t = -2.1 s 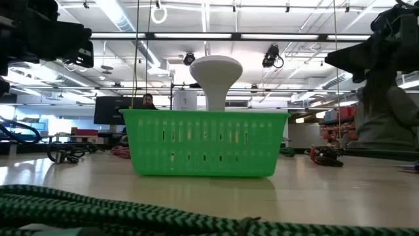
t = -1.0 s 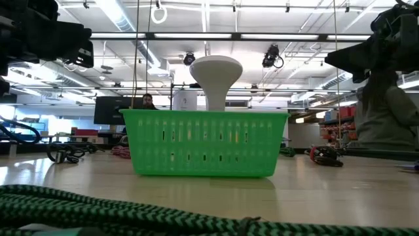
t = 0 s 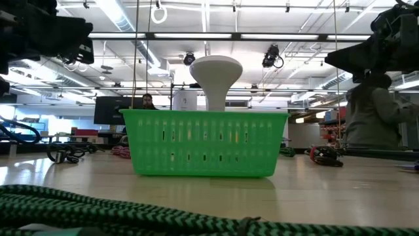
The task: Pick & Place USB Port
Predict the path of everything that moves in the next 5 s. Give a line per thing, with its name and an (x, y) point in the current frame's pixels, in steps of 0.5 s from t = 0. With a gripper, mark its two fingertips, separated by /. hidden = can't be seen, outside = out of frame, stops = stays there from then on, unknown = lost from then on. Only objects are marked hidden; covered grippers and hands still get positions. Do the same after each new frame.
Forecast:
robot's left gripper: (92, 26)/(85, 22) (95, 24)/(89, 18) (97, 29)/(92, 23) (109, 42)/(106, 37) (114, 49)/(112, 44) (115, 49)/(113, 45) stops
robot's right gripper: (327, 58)/(325, 61) (327, 57)/(325, 61) (326, 49)/(324, 54) (331, 23)/(330, 29) outside (292, 72)/(296, 72) (308, 125)/(311, 123) (307, 139)/(310, 138) (325, 145)/(333, 140) (330, 152)/(338, 148) (334, 155)/(339, 152)

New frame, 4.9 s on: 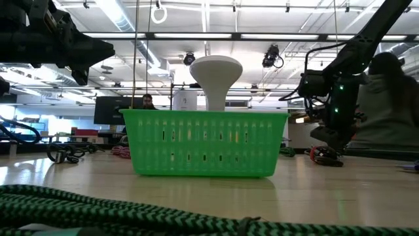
white desk lamp: (216, 105) (216, 105) (216, 105) (216, 105) (209, 105) (199, 105) stops
black USB cable: (333, 152) (333, 152) (286, 123) (235, 99) (221, 105) hidden hidden hidden hidden hidden hidden
green braided cable: (280, 151) (280, 151) (280, 151) (280, 151) (280, 151) (280, 151) (280, 151) (280, 151) (280, 151) (280, 151) (278, 131)
robot's right gripper: (333, 155)/(339, 151) (337, 153)/(337, 153) (289, 121)/(289, 121) (241, 86)/(242, 87) (223, 112)/(223, 112) (227, 117)/(227, 116) (223, 114)/(226, 114) (236, 113)/(241, 112) (267, 132)/(273, 131) (268, 145)/(278, 142) (275, 154)/(280, 151)

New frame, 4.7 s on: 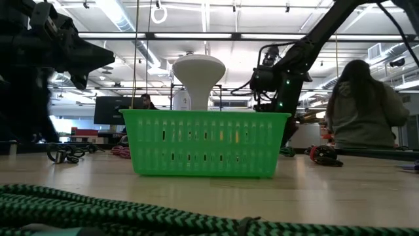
green braided cable: (280, 151) (276, 117) (272, 83) (264, 56) (239, 61) (214, 66) (204, 99) (198, 132) stops
robot's left gripper: (114, 59)/(113, 55) (114, 60)/(113, 55) (114, 60)/(113, 55) (114, 60)/(113, 55) (114, 60)/(113, 56) (114, 61)/(113, 56) (114, 61)/(113, 57) (114, 61)/(113, 57) (114, 61)/(113, 57) (118, 76)/(118, 74) (141, 98)/(141, 98)
robot's right gripper: (270, 152)/(280, 149) (279, 154)/(279, 154) (274, 121)/(275, 121) (263, 43)/(263, 43) (235, 24)/(235, 24) (202, 58)/(202, 58) (196, 66)/(196, 69) (188, 61)/(191, 68) (208, 28)/(211, 34) (253, 54)/(255, 57) (241, 51)/(243, 54)

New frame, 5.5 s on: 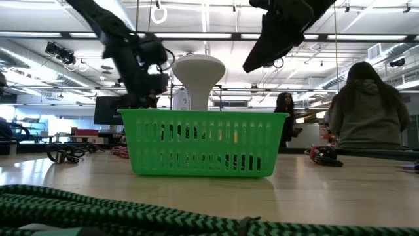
green braided cable: hidden hidden hidden hidden hidden hidden hidden hidden hidden (139, 70) (128, 24)
robot's left gripper: (157, 126)/(154, 127) (156, 136)/(153, 137) (161, 131)/(159, 133) (171, 127)/(169, 130) (167, 129)/(161, 135) (162, 147)/(156, 151) (162, 154)/(157, 157) (152, 153)/(152, 153) (153, 123)/(153, 123) (136, 72)/(136, 72) (127, 9)/(127, 9)
robot's right gripper: (246, 69)/(246, 71) (246, 69)/(247, 72) (244, 67)/(245, 70) (248, 67)/(248, 70) (252, 64)/(251, 67) (252, 62)/(251, 66) (252, 62)/(250, 65) (251, 63)/(250, 66) (249, 66)/(249, 68) (248, 80)/(250, 80) (247, 86)/(249, 85)

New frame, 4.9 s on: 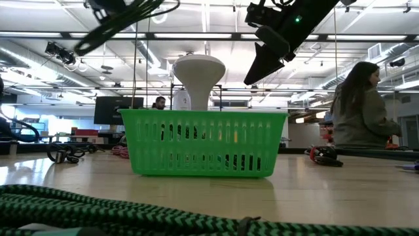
green braided cable: (124, 21) (141, 35) (159, 68) (171, 93) (178, 106) (181, 116) (185, 125) stops
robot's left gripper: (128, 11)/(128, 11) (135, 28)/(135, 28) (152, 73)/(152, 73) (173, 80)/(173, 80) (165, 101)/(164, 101) (181, 102)/(178, 102) (185, 66)/(180, 67) (144, 52)/(143, 54) (83, 89)/(88, 90) (85, 124)/(92, 124) (85, 139)/(99, 139)
robot's right gripper: (246, 84)/(249, 84) (250, 91)/(253, 90) (262, 89)/(265, 88) (262, 86)/(264, 85) (258, 85)/(261, 84) (257, 84)/(260, 84) (261, 91)/(264, 90) (273, 108)/(276, 107) (261, 90)/(264, 90) (260, 86)/(262, 86) (260, 85)/(261, 84)

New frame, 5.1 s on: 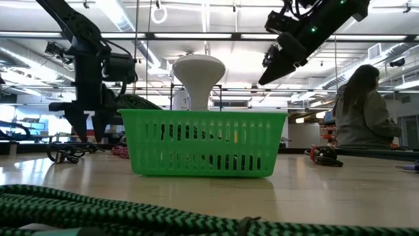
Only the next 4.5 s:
black USB cable: (90, 148) (102, 140) (114, 133) (143, 126) (176, 119) (209, 113) (221, 108) hidden hidden hidden
robot's left gripper: (85, 142)/(99, 143) (83, 151)/(92, 153) (101, 139)/(102, 140) (161, 93)/(161, 93) (192, 104)/(191, 104) (213, 111)/(212, 111) (220, 111)/(219, 112) (219, 132)/(219, 133) (209, 137)/(208, 137) (201, 138)/(200, 138)
robot's right gripper: (260, 84)/(261, 84) (261, 81)/(262, 81) (262, 82)/(263, 82) (258, 78)/(259, 79) stops

